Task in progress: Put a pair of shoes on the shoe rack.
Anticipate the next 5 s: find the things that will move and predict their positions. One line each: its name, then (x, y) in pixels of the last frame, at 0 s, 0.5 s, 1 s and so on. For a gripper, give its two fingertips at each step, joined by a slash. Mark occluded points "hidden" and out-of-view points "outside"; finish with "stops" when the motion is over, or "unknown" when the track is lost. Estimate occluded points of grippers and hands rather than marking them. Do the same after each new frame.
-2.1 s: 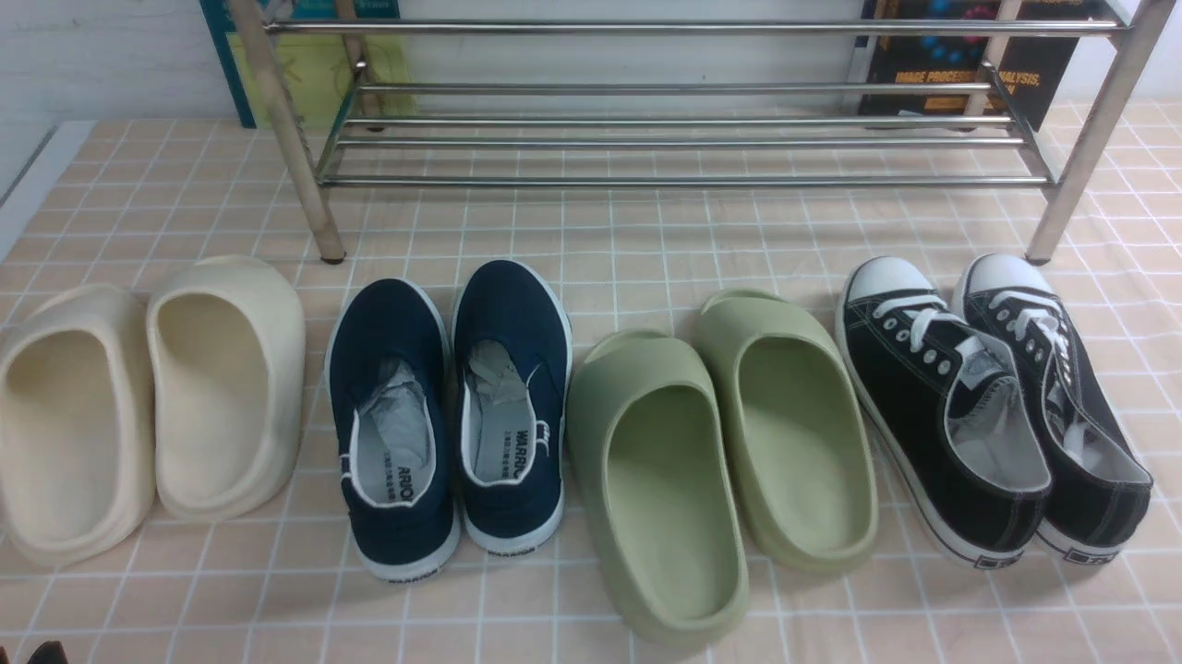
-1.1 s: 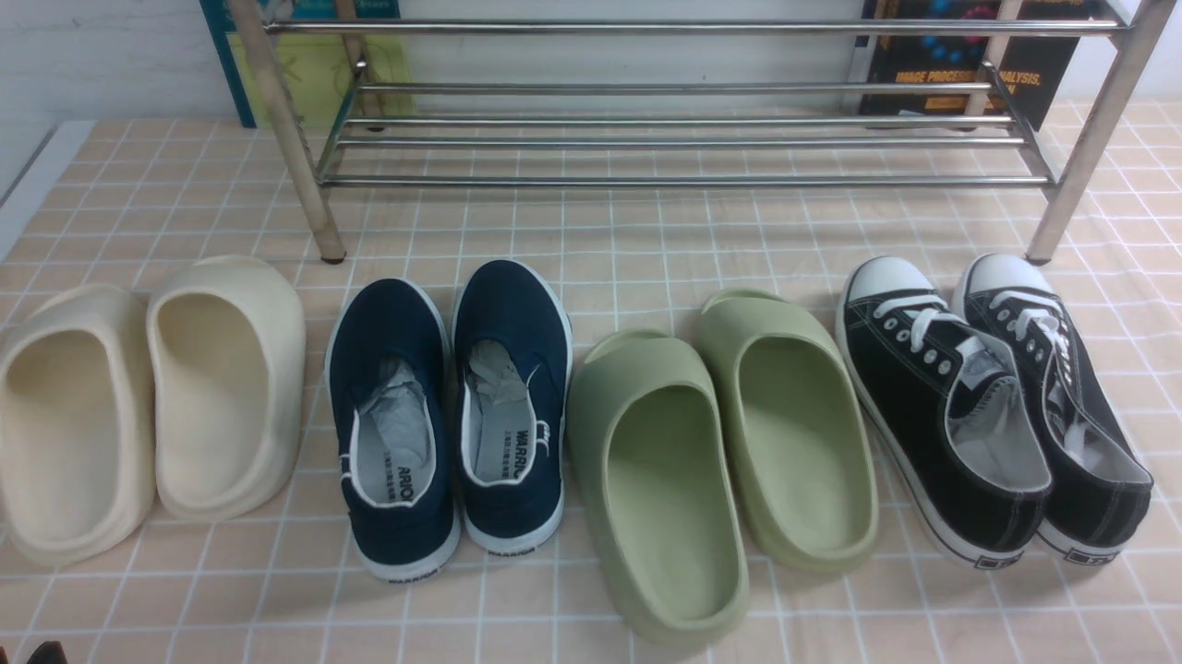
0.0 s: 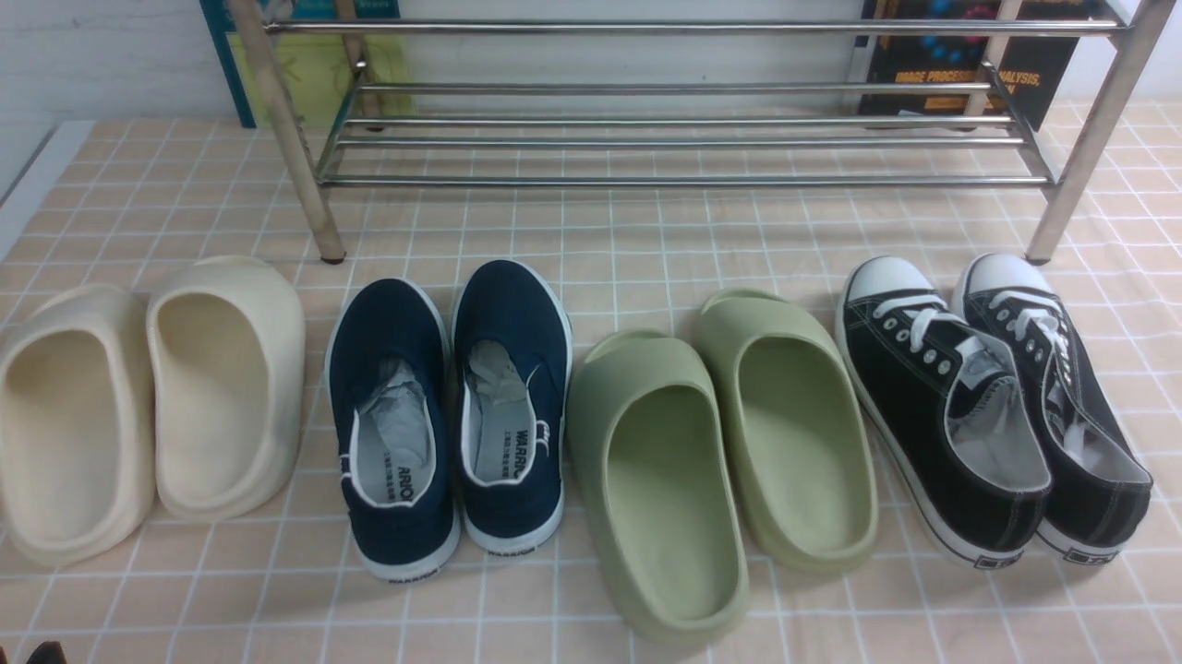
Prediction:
navy canvas shoe: (393, 428) (393, 428) (393, 428) (393, 428) (393, 428) (393, 428) (389, 425) (378, 418) (414, 242) (451, 172) (459, 158)
robot's left gripper: outside/(39, 660) outside/(39, 652) outside/(74, 635) outside outside (188, 413)/(291, 416) (348, 481)/(421, 472) (367, 470)/(372, 469) (374, 267)/(380, 267) (435, 206)/(440, 205) (468, 136)/(495, 130)

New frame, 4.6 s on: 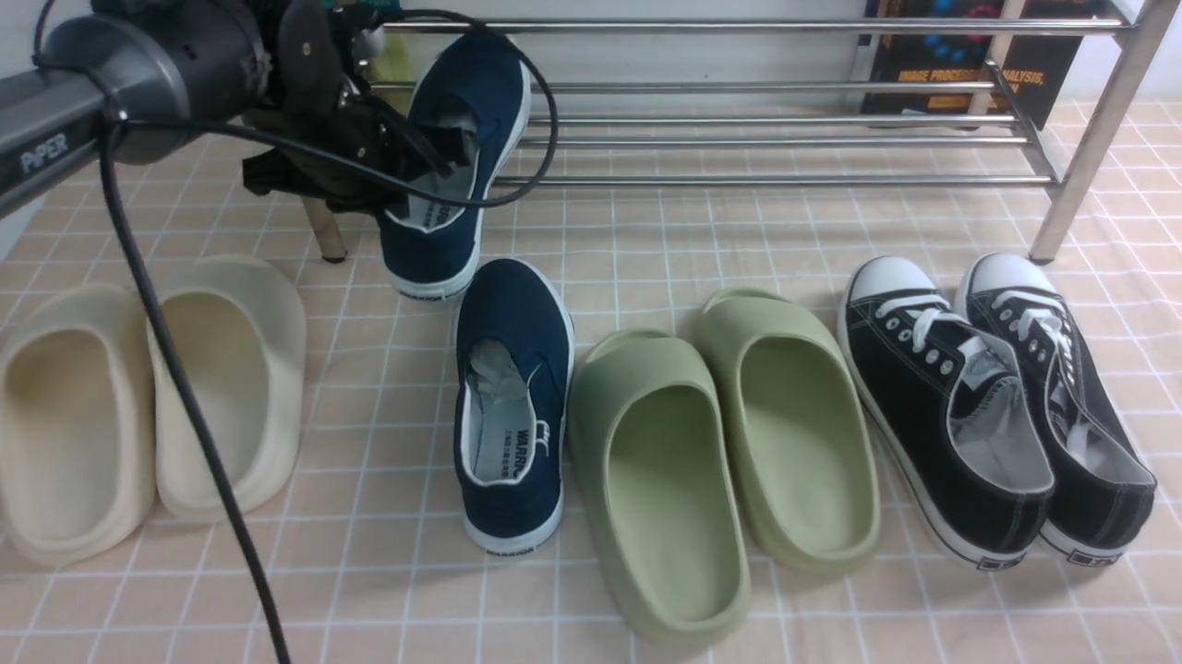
navy canvas shoe: (456, 162) (459, 157) (462, 152) (459, 132) (450, 103) (446, 104) stops
navy canvas shoe: (512, 406) (512, 406) (512, 406) (512, 406) (512, 406) (512, 406) (512, 406) (512, 406) (512, 406) (513, 388) (517, 283)
robot's left gripper: (444, 191)/(450, 190) (463, 131)/(495, 125) (357, 76)/(396, 78) (490, 255)/(491, 255) (506, 168)/(507, 168) (469, 152)/(471, 152) (356, 124)/(361, 125) (392, 438)/(402, 440) (440, 410)/(516, 415) (503, 472)/(522, 473) (516, 245)/(520, 245)

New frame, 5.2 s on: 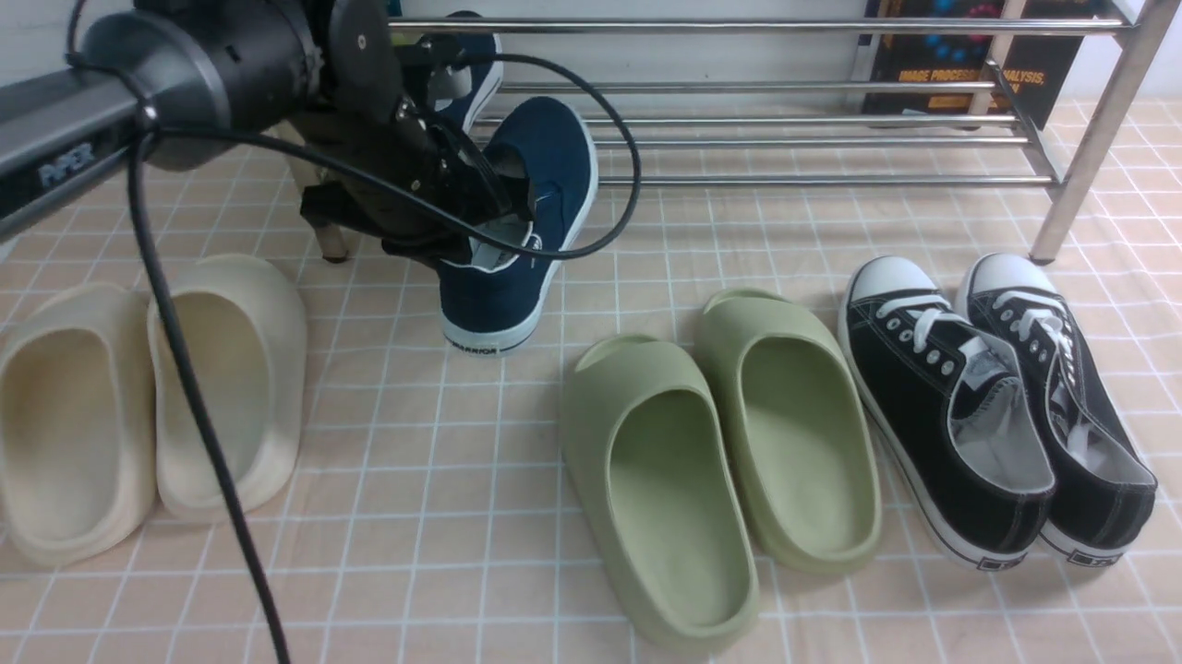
navy canvas shoe: (519, 225) (536, 166) (542, 140) (541, 138) (541, 138) (549, 100) (545, 103) stops
robot's left gripper: (506, 253)/(510, 253) (547, 143)/(551, 142) (544, 114)/(568, 107) (466, 104)/(511, 104) (560, 269)/(582, 268) (585, 173)/(606, 171) (511, 110)/(535, 112) outside outside outside outside

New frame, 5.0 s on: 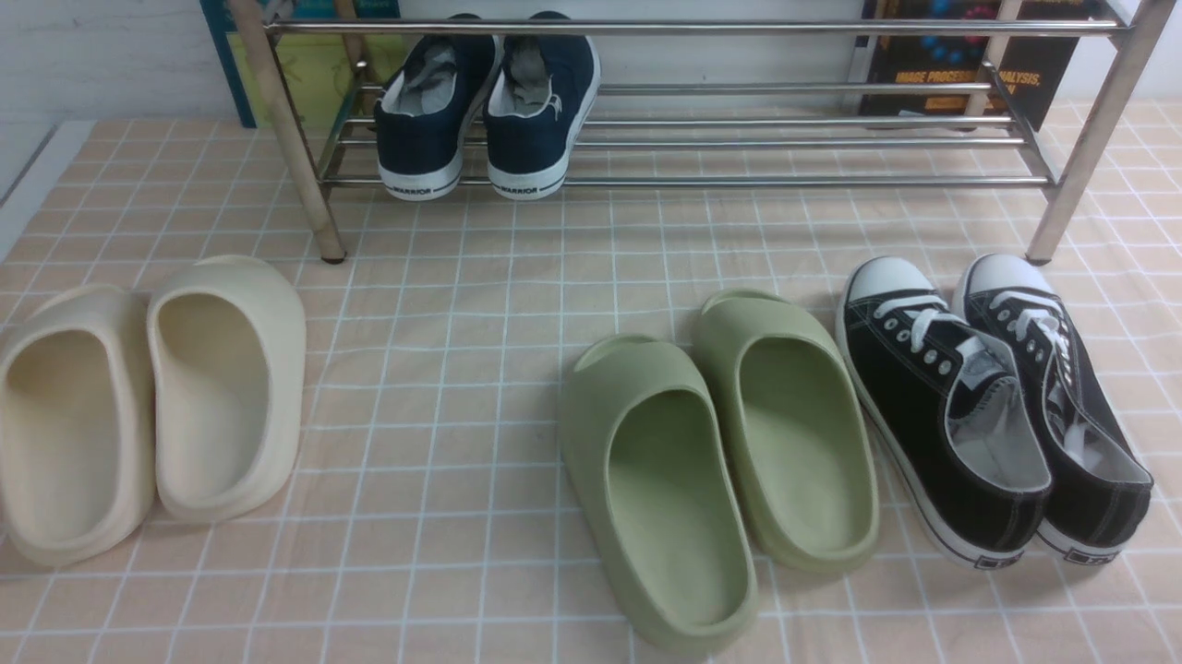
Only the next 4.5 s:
robot's left gripper: outside outside outside (16, 662)/(16, 662) (7, 662)/(10, 662) stops

